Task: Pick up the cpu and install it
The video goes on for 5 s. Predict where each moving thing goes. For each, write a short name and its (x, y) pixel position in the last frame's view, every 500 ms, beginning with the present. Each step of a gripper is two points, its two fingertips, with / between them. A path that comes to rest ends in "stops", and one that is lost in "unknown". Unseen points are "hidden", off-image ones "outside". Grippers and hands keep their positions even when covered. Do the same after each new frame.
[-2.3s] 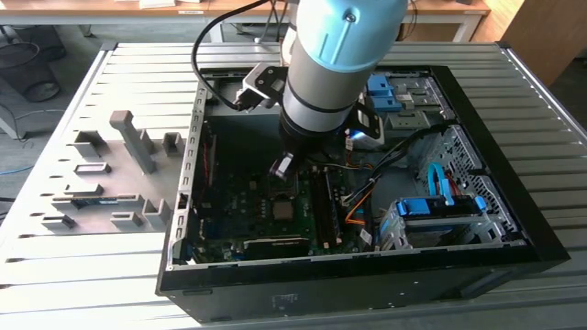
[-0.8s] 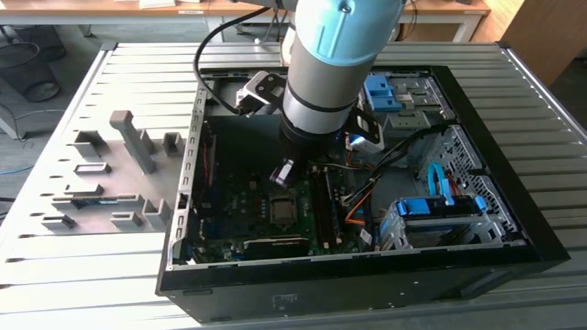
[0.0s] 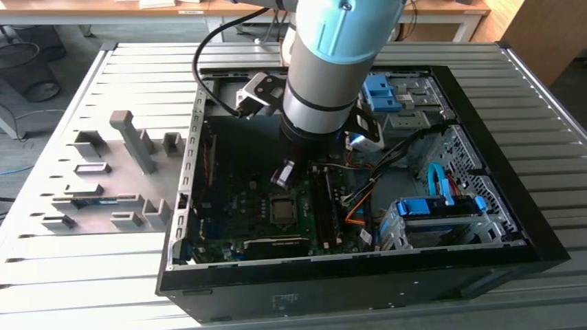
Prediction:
gripper: (293, 181)/(293, 181) (293, 187)/(293, 187) (295, 188)/(295, 188) (296, 181)/(296, 181) (296, 178)/(296, 178) (298, 177)/(298, 177) (302, 175)/(302, 175) (303, 175)/(303, 175) (309, 175)/(309, 175) (316, 176)/(316, 176) (317, 175)/(317, 176)

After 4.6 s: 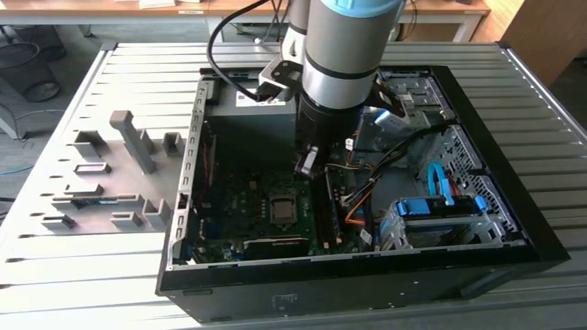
gripper: (316, 176)/(316, 176) (317, 175)/(317, 176) (318, 175)/(318, 176) (319, 175)/(319, 175) (314, 176)/(314, 176) (314, 175)/(314, 175) (312, 168)/(312, 168) (311, 161)/(311, 161) (308, 161)/(308, 161) (306, 163)/(306, 163) (303, 165)/(303, 165)

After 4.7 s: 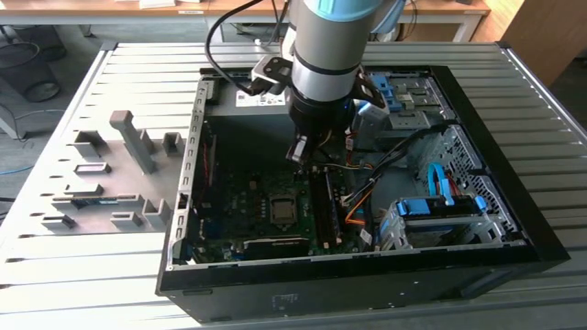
gripper: (305, 164)/(305, 164) (302, 166)/(302, 166) (301, 170)/(301, 170) (301, 174)/(301, 174) (301, 176)/(301, 176) (300, 177)/(300, 177) (300, 178)/(300, 179) (300, 180)/(300, 180) (300, 183)/(300, 183) (300, 186)/(300, 186) (300, 189)/(300, 189)

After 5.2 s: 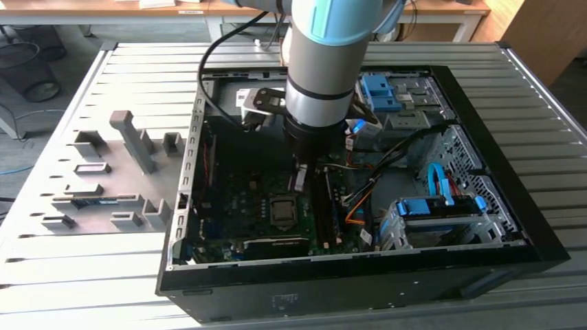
thin metal socket locking lever: (297, 193) (298, 195) (298, 197) (298, 201) (298, 204) (298, 206) (298, 207) stops
gripper: (300, 190)/(300, 190) (300, 193)/(300, 193) (301, 198)/(301, 198) (301, 203)/(301, 203) (301, 208)/(301, 208) (301, 213)/(301, 213) (302, 216)/(302, 216) stops

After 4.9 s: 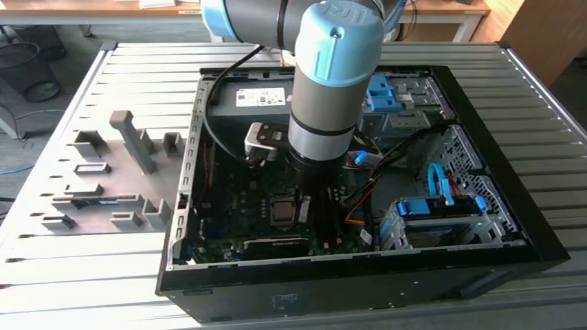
gripper: (303, 220)/(303, 220) (303, 222)/(303, 222) (305, 222)/(305, 222) (304, 222)/(304, 222) (302, 222)/(301, 222) (301, 221)/(301, 221) (302, 219)/(302, 219) (302, 213)/(302, 213) (303, 206)/(303, 207) (303, 200)/(303, 201) (301, 194)/(301, 194)

